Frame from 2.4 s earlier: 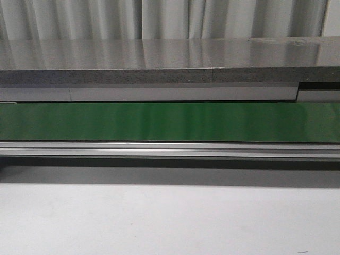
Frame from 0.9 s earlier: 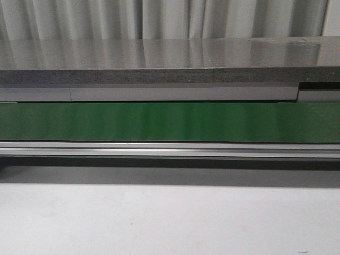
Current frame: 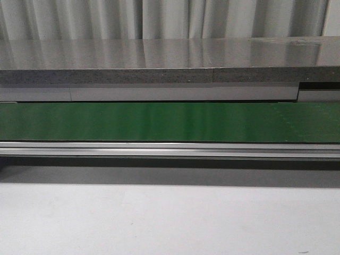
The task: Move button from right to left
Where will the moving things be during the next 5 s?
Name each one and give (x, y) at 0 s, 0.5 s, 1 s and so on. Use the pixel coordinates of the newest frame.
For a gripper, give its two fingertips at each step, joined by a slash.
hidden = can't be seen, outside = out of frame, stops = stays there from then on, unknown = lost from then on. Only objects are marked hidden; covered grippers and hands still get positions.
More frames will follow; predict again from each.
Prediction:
black push button with yellow cap: hidden hidden hidden hidden hidden hidden hidden hidden hidden (338, 99) (329, 111)

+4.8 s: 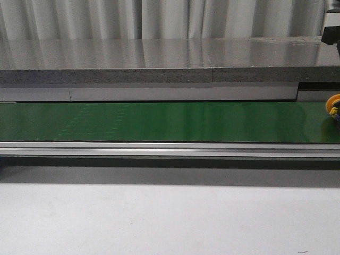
black push button with yellow cap: (337, 110) (316, 112) (296, 113) (276, 115) (250, 115) (225, 115) (200, 115) (178, 115) (155, 115) (132, 115) (108, 115)

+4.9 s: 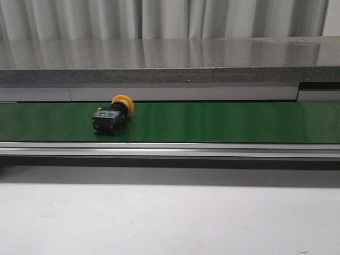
black push button with yellow cap: (113, 115) (89, 115) (66, 116) (43, 94) (20, 73) (1, 56) hidden hidden hidden hidden hidden
left gripper: outside (0, 67)/(41, 63) (44, 114)/(92, 106) outside outside outside outside outside outside outside outside

